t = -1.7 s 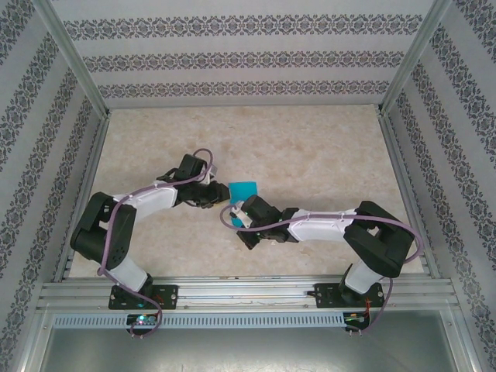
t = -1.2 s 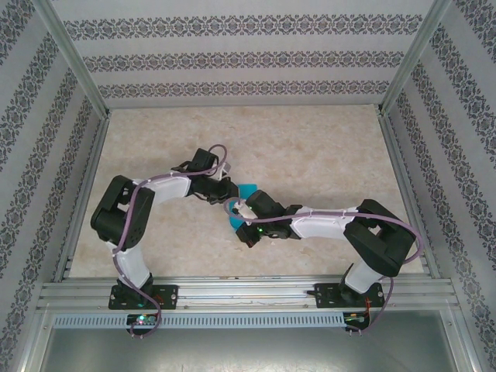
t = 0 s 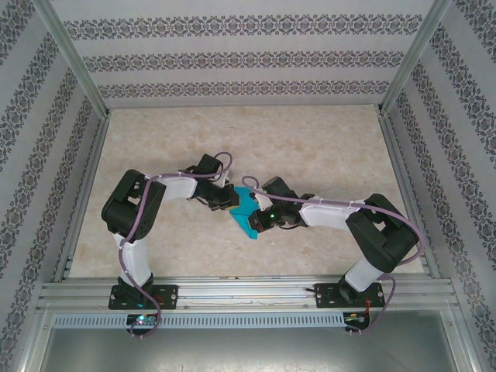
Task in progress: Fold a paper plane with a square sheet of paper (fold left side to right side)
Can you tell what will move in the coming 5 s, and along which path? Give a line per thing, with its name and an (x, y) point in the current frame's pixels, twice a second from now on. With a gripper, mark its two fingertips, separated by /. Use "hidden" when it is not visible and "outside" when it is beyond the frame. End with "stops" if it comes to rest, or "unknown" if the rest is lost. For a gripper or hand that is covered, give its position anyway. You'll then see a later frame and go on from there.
robot's left gripper: (238, 206)/(239, 206) (239, 206)/(240, 206) (241, 203)/(243, 202) stops

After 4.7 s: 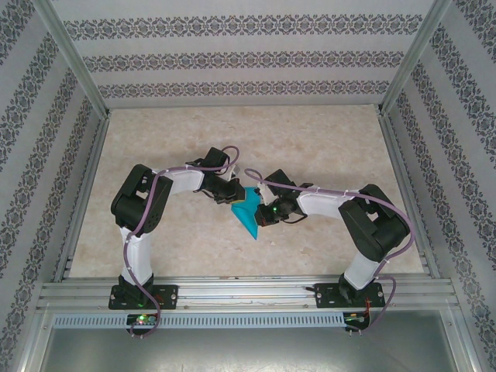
robot's left gripper: (243, 201)/(245, 200) (243, 201)/(245, 200) (243, 201)/(245, 200) (243, 201)/(245, 200) (243, 197)/(247, 196) (237, 193)/(240, 193) (239, 205)/(240, 204) (240, 210)/(241, 209) stops

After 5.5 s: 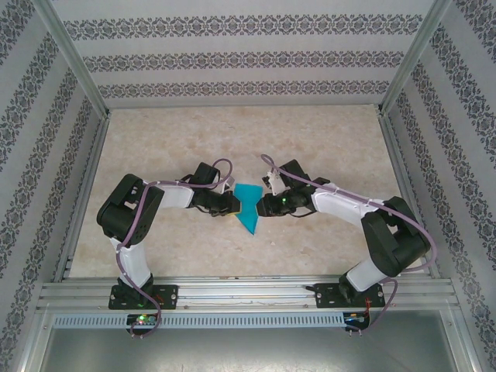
robot's right gripper: (257, 213)/(262, 212) (248, 226)/(249, 226) (248, 229)/(248, 229) (248, 231)/(249, 231) stops

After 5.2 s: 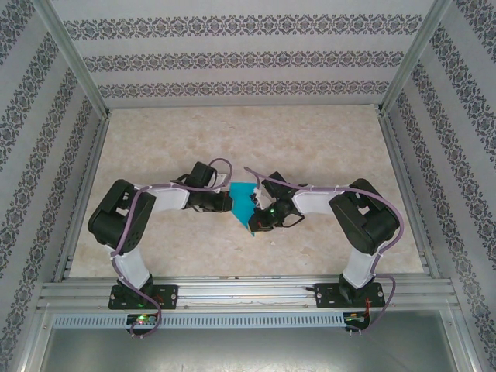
robot's left gripper: (232, 207)/(232, 207) (239, 207)/(239, 207) (243, 209)/(243, 209) stops
robot's right gripper: (251, 231)/(251, 231) (253, 230)/(253, 230) (254, 230)/(254, 230) (255, 228)/(255, 228) (250, 224)/(251, 224) (248, 221)/(248, 221) (248, 222)/(248, 222) (252, 229)/(252, 229) (255, 232)/(255, 232) (261, 224)/(263, 225) (263, 206)/(270, 207)

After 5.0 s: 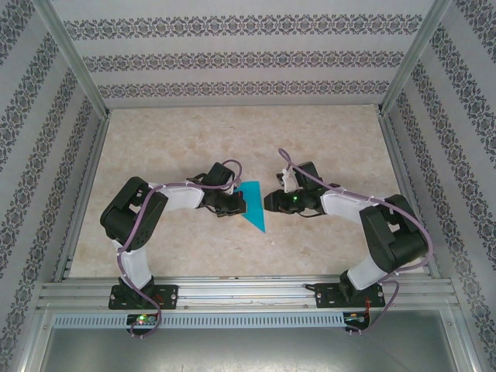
robot's left gripper: (245, 212)/(245, 212) (237, 194)/(244, 192) (229, 205)/(237, 202) (234, 203)/(241, 200) (238, 203)/(243, 200) (243, 200)/(248, 198) (244, 198)/(249, 196) (244, 198)/(249, 195) (243, 196)/(248, 194) (217, 189)/(223, 185) (227, 202)/(233, 198)
robot's right gripper: (263, 206)/(270, 207) (257, 207)/(265, 208) (258, 208)/(258, 208) (258, 207)/(259, 207) (261, 203)/(271, 202) (250, 228)/(263, 221) (252, 225)/(263, 218) (256, 221)/(263, 216) (260, 219)/(260, 219) stops

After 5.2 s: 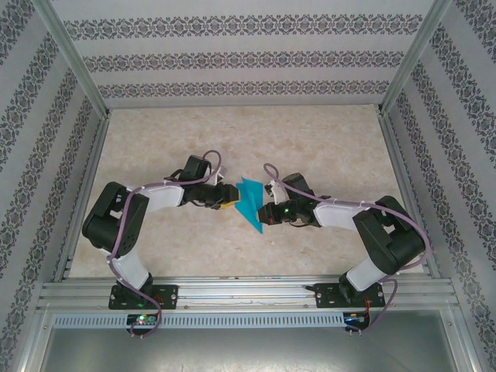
robot's left gripper: (234, 203)/(241, 199) (244, 202)/(251, 199) stops

